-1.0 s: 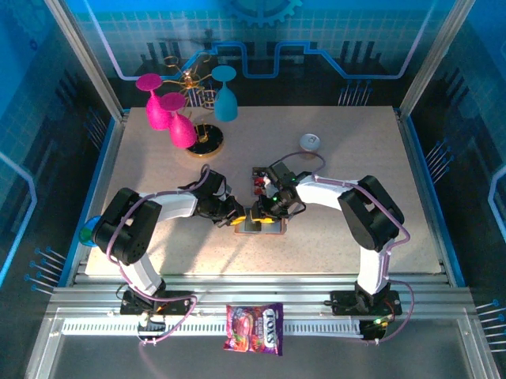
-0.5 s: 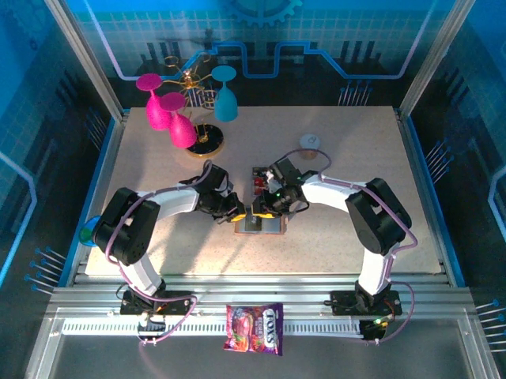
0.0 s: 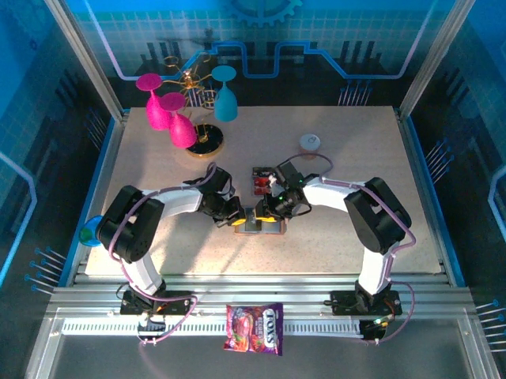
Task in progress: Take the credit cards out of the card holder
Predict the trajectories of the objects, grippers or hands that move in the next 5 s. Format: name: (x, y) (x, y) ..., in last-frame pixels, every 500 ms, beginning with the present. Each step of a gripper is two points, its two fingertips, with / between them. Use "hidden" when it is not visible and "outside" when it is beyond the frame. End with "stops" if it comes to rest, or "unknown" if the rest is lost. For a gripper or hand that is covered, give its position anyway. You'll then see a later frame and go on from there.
black credit card: (253, 220) (253, 220) (253, 220) (254, 220) (258, 220) (267, 220) (268, 219) (267, 219) (266, 219) (266, 217) (268, 213)
robot's right gripper: (257, 217)/(263, 219) (258, 219)/(263, 220) (258, 219)/(263, 221) (260, 218)/(262, 220) (265, 217)/(267, 218) (273, 218)/(275, 219) (272, 218)/(274, 219) (269, 219)/(270, 219) (269, 219)/(270, 219) (268, 218)/(270, 218) (270, 214)/(271, 215)

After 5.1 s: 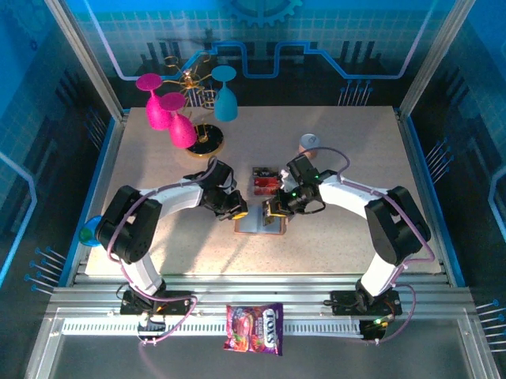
black credit card: (268, 212) (272, 205) (272, 195) (271, 185) (270, 174) (269, 174) stops
robot's left gripper: (244, 215)/(246, 213) (240, 217)/(242, 215) (239, 217)/(241, 215) (235, 218)/(237, 217) (232, 218)/(234, 217) (229, 217)/(232, 215) (227, 215)/(230, 213) (226, 216)/(229, 214) (220, 214)/(229, 209) (202, 206)/(224, 196) (175, 204)/(201, 196)
robot's right gripper: (271, 213)/(271, 213) (275, 205)/(276, 205) (278, 202)/(278, 202) (274, 190)/(274, 190) (270, 172)/(270, 172) (270, 166)/(270, 166) (270, 172)/(270, 171) (271, 171)/(271, 166) (278, 168)/(280, 157) (284, 188)/(298, 164) (306, 192)/(329, 176)

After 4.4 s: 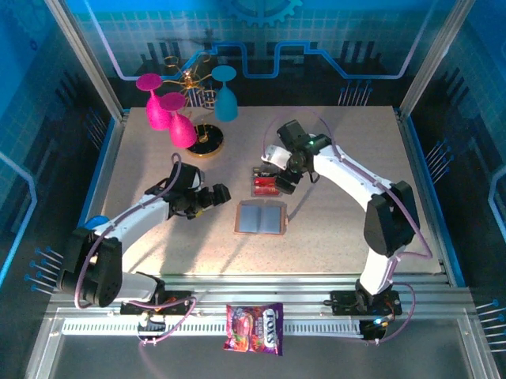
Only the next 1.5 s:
robot's left gripper: (205, 209)/(227, 198) (182, 203)/(208, 195) (158, 189)/(185, 182) (159, 182)/(185, 179)
robot's right gripper: (282, 185)/(293, 162) (299, 191)/(320, 173) (327, 188)/(353, 182) (325, 181)/(351, 176)

